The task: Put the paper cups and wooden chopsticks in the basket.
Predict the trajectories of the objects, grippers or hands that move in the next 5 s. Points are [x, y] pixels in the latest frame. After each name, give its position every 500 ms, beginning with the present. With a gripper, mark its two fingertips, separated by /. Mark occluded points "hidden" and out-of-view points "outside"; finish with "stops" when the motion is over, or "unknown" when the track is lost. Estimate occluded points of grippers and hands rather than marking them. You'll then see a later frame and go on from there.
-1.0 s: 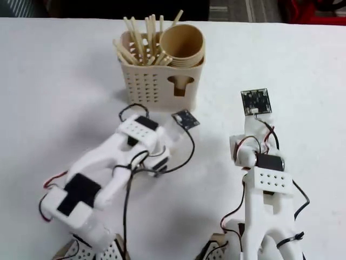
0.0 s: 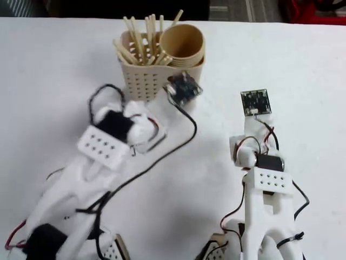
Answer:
left gripper: [150, 136]/[153, 138] [156, 39]/[160, 39] [157, 4]/[163, 4] [150, 16]/[156, 16] [119, 45]/[124, 46] [94, 76]/[98, 77] [96, 113]/[99, 113] [90, 110]/[93, 110] [106, 127]/[110, 127] [106, 151]/[109, 151] [105, 174]/[109, 175]
right gripper: [244, 151]/[248, 151] [244, 151]/[247, 151] [243, 151]/[247, 151] [244, 149]/[247, 149] [245, 140]/[249, 140] [247, 132]/[251, 132] [250, 127]/[254, 127] [233, 133]/[237, 133] [221, 148]/[224, 147] [221, 163]/[224, 162] [221, 178]/[224, 177]

